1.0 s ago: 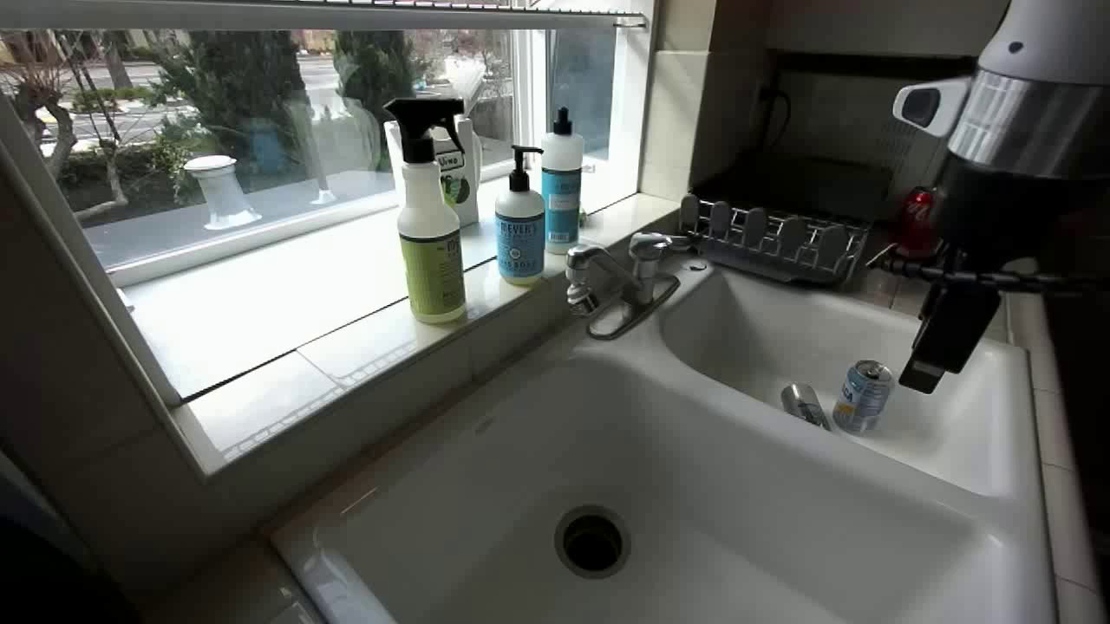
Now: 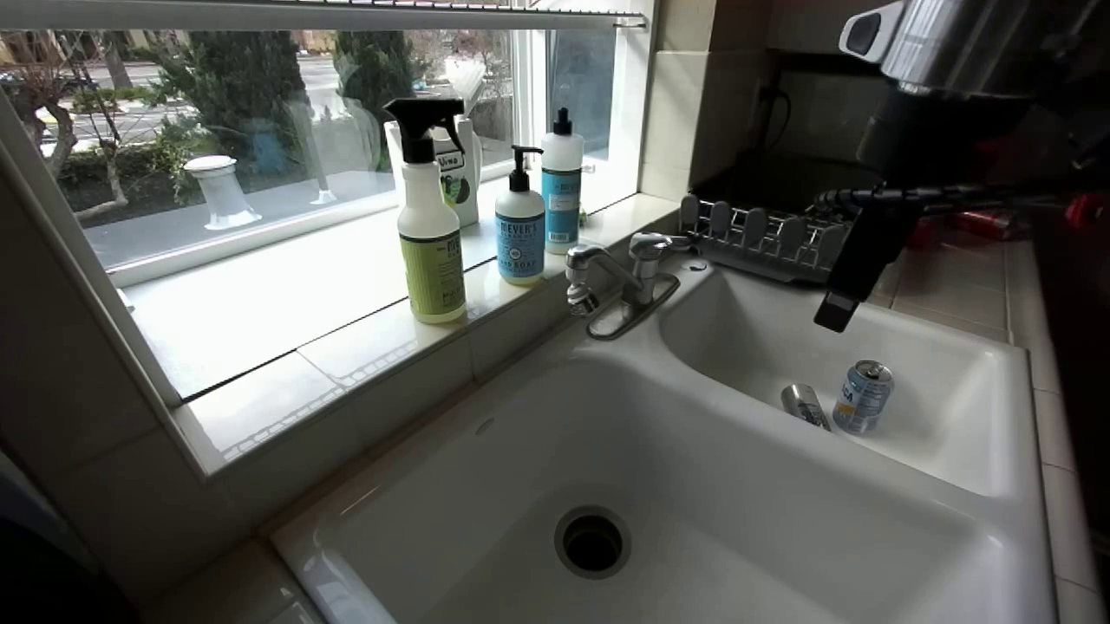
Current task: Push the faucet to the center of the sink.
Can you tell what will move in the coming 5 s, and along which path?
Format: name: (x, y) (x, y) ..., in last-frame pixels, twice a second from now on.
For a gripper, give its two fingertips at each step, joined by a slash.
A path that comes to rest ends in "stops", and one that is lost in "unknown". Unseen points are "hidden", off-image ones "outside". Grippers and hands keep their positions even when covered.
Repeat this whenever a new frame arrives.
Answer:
chrome faucet spout: (600, 272) (600, 272) (600, 272) (600, 272) (600, 272) (600, 272) (600, 272) (601, 272) (605, 275) (612, 279) (630, 284)
gripper: (858, 276)/(830, 325) (737, 206)/(676, 226) (663, 211)/(590, 219) (659, 215)/(585, 222) (638, 229)/(562, 232) (633, 237)/(557, 239) (642, 249)/(566, 252) (643, 253)/(567, 257) (651, 255)/(575, 261) (660, 252)/(586, 263) (686, 254)/(615, 268)

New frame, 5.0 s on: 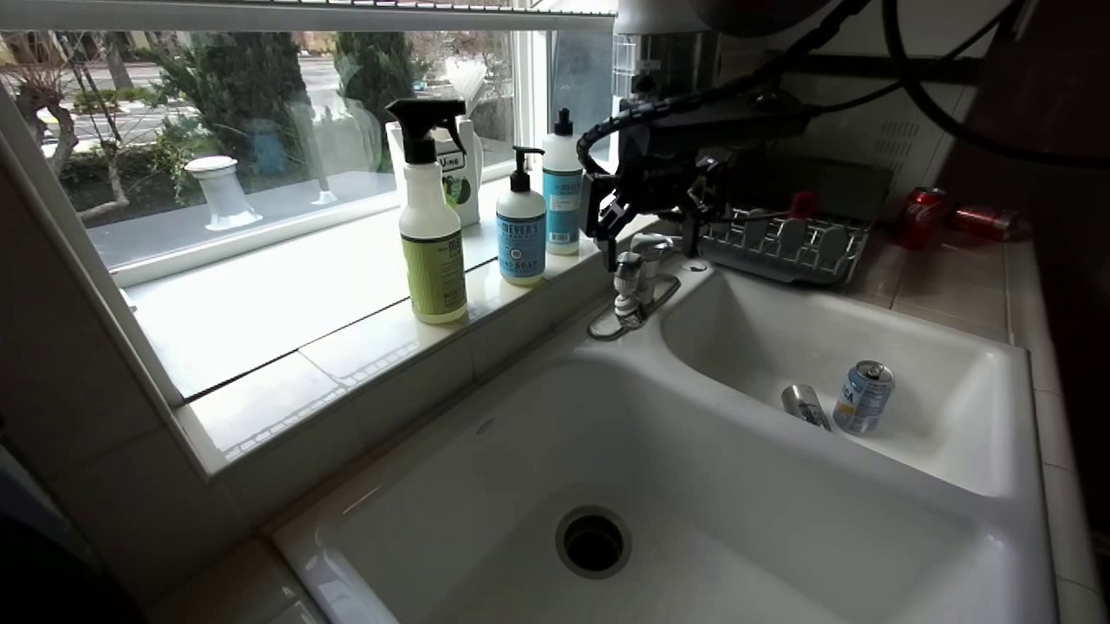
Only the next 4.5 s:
chrome faucet spout: (630, 284) (661, 286) (670, 285) (678, 284) (694, 284) (713, 281) (727, 276) (735, 273) stops
gripper: (686, 254)/(615, 268) (719, 249)/(653, 264) (719, 249)/(657, 266) (730, 263)/(669, 279) (755, 265)/(694, 282) (788, 263)/(727, 281) (812, 258)/(751, 278) (833, 254)/(772, 274) (842, 251)/(785, 274) (847, 235)/(792, 261)

